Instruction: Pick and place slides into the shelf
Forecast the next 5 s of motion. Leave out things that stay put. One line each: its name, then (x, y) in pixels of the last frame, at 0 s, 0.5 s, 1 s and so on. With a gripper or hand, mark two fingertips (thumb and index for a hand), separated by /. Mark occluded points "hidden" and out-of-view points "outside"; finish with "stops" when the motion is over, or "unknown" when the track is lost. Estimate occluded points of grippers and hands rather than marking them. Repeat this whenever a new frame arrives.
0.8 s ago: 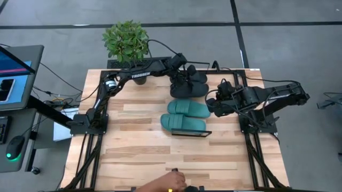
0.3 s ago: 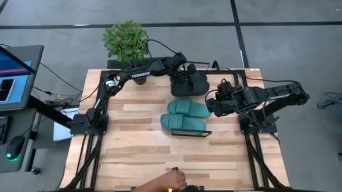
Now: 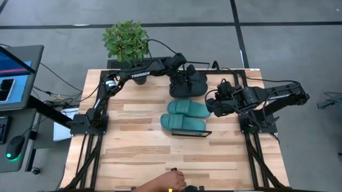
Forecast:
human hand: (173, 172)/(182, 174) (174, 171)/(182, 174) (175, 172)/(183, 174) (159, 179)/(169, 181) (146, 185)/(158, 187) outside outside outside outside outside outside
robot's left gripper: (192, 85)/(192, 85) (192, 85)/(191, 86) (194, 85)/(191, 87) (193, 78)/(190, 81) (183, 65)/(182, 67) (171, 83)/(171, 83) (173, 124)/(173, 124) (146, 120)/(146, 120) (126, 113)/(126, 113) (124, 115)/(124, 115) (126, 117)/(126, 117)
robot's right gripper: (215, 94)/(215, 94) (214, 94)/(214, 94) (214, 94)/(214, 94) (212, 94)/(212, 94) (210, 85)/(210, 85) (245, 100)/(245, 100) (251, 117)/(251, 117) (250, 105)/(250, 105) (252, 111)/(252, 111) (231, 123)/(231, 123) (225, 129)/(225, 129)

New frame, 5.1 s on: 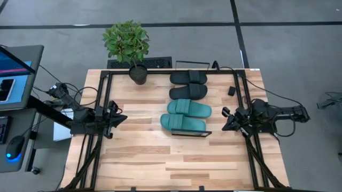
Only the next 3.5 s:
robot's left gripper: (127, 117)/(127, 117) (130, 118)/(130, 118) (132, 122)/(132, 122) stops

